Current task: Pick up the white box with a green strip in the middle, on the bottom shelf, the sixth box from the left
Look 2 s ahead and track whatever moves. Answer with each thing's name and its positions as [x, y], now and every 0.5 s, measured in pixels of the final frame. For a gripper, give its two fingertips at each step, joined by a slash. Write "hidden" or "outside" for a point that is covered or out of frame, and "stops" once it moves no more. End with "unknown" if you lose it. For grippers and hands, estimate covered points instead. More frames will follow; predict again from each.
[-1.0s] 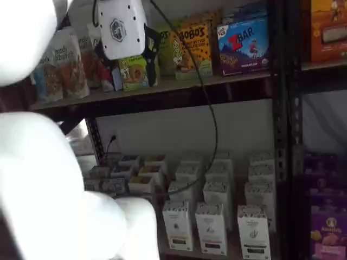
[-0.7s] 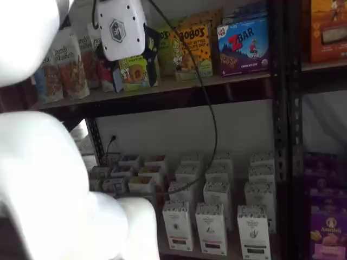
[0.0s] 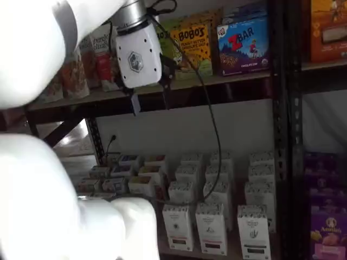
gripper: [138, 110]/[168, 105] [154, 137]/[182, 134] [172, 162]/[198, 158] [184, 179]/[210, 175] [189, 191]/[214, 191]

